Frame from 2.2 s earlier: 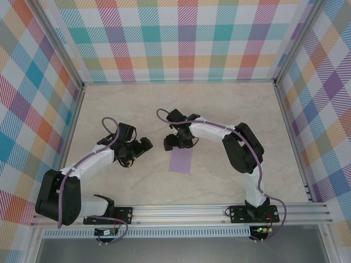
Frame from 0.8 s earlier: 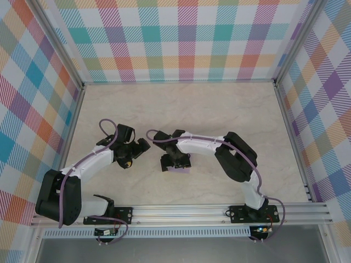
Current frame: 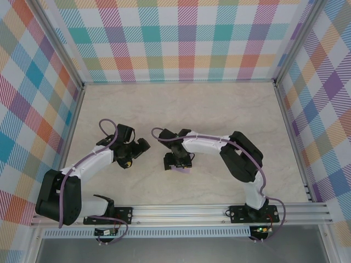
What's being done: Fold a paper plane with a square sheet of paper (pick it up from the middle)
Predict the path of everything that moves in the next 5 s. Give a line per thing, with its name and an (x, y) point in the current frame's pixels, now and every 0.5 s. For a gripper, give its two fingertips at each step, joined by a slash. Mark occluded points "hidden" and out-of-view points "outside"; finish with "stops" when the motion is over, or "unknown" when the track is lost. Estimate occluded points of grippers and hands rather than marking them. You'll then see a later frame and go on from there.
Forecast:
robot's left gripper: (132, 161)/(146, 148) (132, 161)/(146, 149) (132, 161)/(147, 149) (133, 161)/(148, 150) (144, 160)/(153, 152) (167, 162)/(168, 161) (163, 163)/(164, 162) (156, 160)/(157, 159) stops

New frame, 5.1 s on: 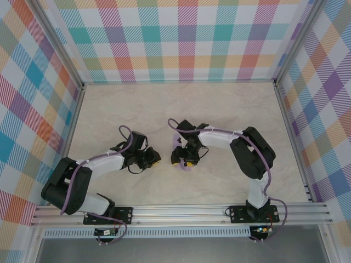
robot's left gripper: (158, 161)/(160, 159) (160, 162)/(161, 160) (161, 162)/(162, 161) (150, 159)/(153, 156) (148, 160)/(152, 156) (148, 160)/(151, 157) (148, 160)/(152, 157) (161, 158)/(163, 156) (173, 162)/(173, 162) stops
robot's right gripper: (175, 165)/(185, 166) (175, 164)/(186, 165) (175, 165)/(186, 165) (171, 162)/(180, 159) (170, 168)/(181, 164) (172, 168)/(182, 164) (173, 166)/(182, 164) (175, 164)/(182, 163) (176, 163)/(182, 163) (174, 155)/(182, 156) (185, 156)/(189, 156)

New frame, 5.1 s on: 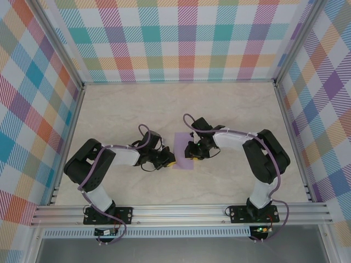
robot's left gripper: (176, 162)/(176, 162) (181, 157)/(181, 157) (183, 155)/(184, 154) (183, 155)/(184, 155) (183, 155)/(183, 155) (183, 155)/(184, 154) (185, 151)/(187, 148) (186, 152)/(188, 151) (186, 154)/(188, 152) stops
robot's right gripper: (186, 157)/(191, 158) (186, 158)/(191, 159) (188, 153)/(193, 154) (186, 149)/(193, 151) (185, 150)/(189, 151) (189, 150)/(190, 150) stops

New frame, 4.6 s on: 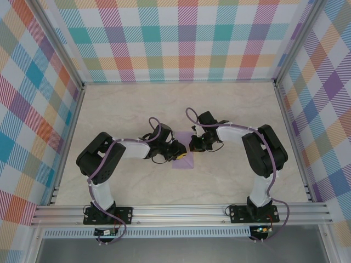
robot's right gripper: (191, 150)/(191, 150) (191, 151)/(191, 151) (191, 151)/(191, 151) (191, 144)/(193, 144) (188, 158)/(188, 158) (188, 163)/(188, 163) (190, 166)/(190, 166) (190, 165)/(191, 165) (190, 155)/(195, 156) (188, 152)/(189, 153) (189, 154)/(189, 154)

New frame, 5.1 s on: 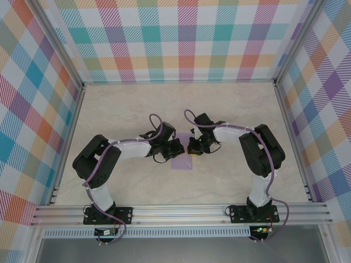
robot's left gripper: (183, 153)/(184, 152) (179, 154)/(179, 153) (169, 145)/(170, 145) (180, 149)/(180, 149) (177, 153)/(177, 153) stops
robot's right gripper: (189, 154)/(189, 154) (189, 154)/(189, 154) (189, 154)/(189, 154) (189, 154)/(189, 154) (182, 152)/(182, 152) (182, 162)/(182, 162) (182, 164)/(182, 164) (186, 163)/(186, 163) (186, 163)/(186, 163) (181, 162)/(181, 162) (183, 163)/(183, 163)

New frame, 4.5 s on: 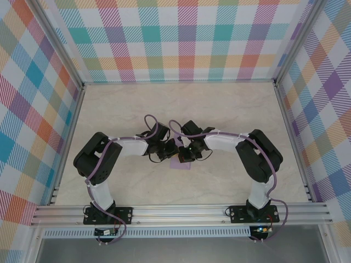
robot's left gripper: (177, 153)/(177, 153) (177, 153)/(177, 153) (177, 153)/(177, 153) (177, 153)/(177, 153) (177, 152)/(177, 152) (184, 155)/(184, 155) (181, 154)/(181, 154) (169, 146)/(169, 145) (166, 142)/(172, 138) (173, 152)/(179, 148) (175, 155)/(180, 150)
robot's right gripper: (181, 161)/(181, 161) (183, 163)/(183, 163) (190, 168)/(190, 168) (186, 162)/(186, 162) (188, 166)/(188, 166) (188, 165)/(188, 165) (188, 166)/(188, 166) (187, 166)/(188, 166) (187, 146)/(194, 148) (186, 151)/(188, 151) (188, 148)/(189, 148)

